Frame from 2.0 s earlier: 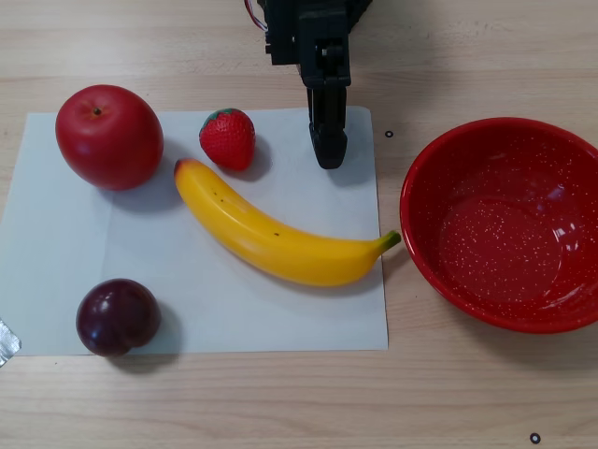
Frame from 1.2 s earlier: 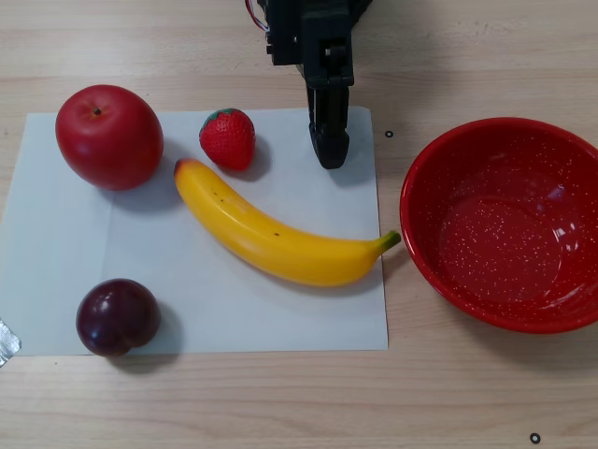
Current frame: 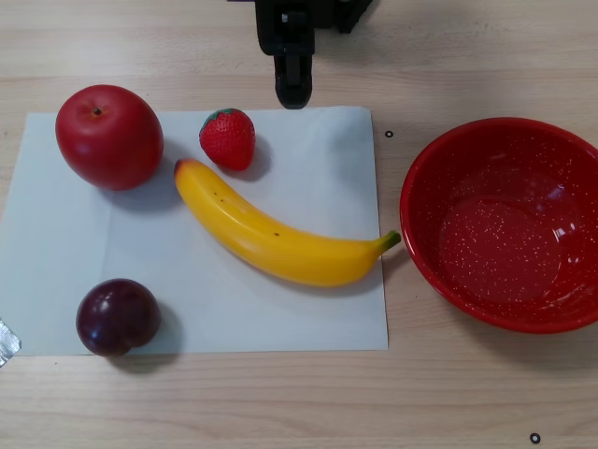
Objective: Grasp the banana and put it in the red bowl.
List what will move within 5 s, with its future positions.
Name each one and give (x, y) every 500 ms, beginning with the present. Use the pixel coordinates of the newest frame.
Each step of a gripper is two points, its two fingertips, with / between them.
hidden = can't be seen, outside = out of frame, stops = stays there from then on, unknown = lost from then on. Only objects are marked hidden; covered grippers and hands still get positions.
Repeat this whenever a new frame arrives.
yellow banana: (278, 239) (278, 239) (278, 239) (278, 239) (278, 239) (278, 239) (272, 230) (264, 229) (242, 243) (258, 250) (344, 168)
black robot gripper: (294, 101)/(293, 106) (271, 120)/(267, 130) (269, 138)/(252, 224) (278, 152)/(265, 269) (283, 180)/(275, 298) (285, 195)/(279, 305) (286, 207)/(280, 286) (281, 212)/(270, 282) (263, 224)/(245, 296) (276, 233)/(268, 304) (359, 146)/(387, 198)

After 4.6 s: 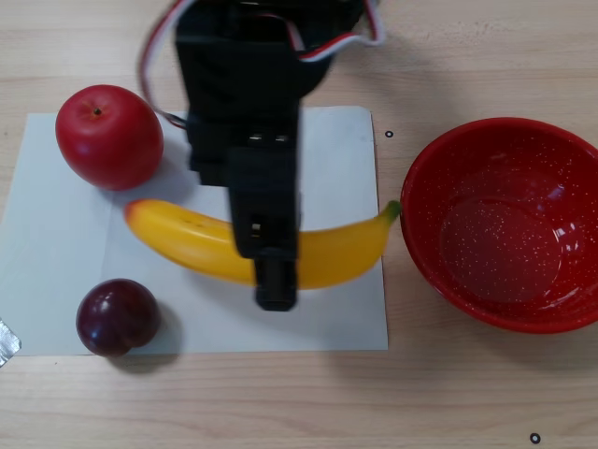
yellow banana: (263, 252) (364, 147) (461, 68) (510, 62) (502, 105) (510, 159) (522, 194) (522, 227) (515, 224) (518, 222) (521, 219)
black robot gripper: (280, 234)/(276, 305) (378, 124)/(415, 171) (460, 43)/(528, 75) (495, 36)/(565, 74) (494, 75)/(549, 128) (505, 129)/(558, 185) (512, 141)/(578, 194) (506, 145)/(560, 184) (487, 142)/(503, 156) (423, 131)/(432, 142) (359, 120)/(362, 127)

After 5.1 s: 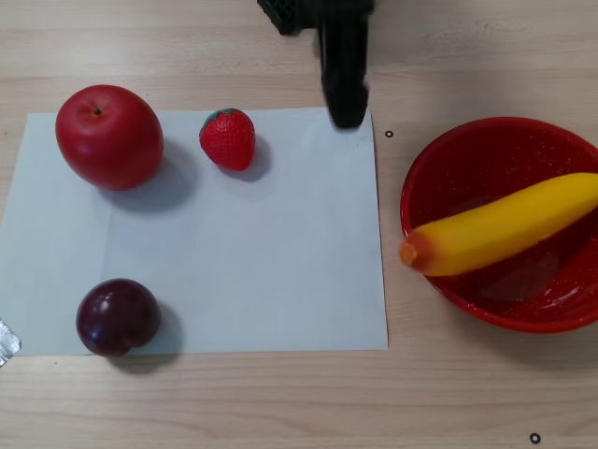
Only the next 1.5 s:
black robot gripper: (347, 118)/(348, 124) (343, 149)/(343, 155) (338, 170)/(339, 177) (335, 160)/(336, 166)

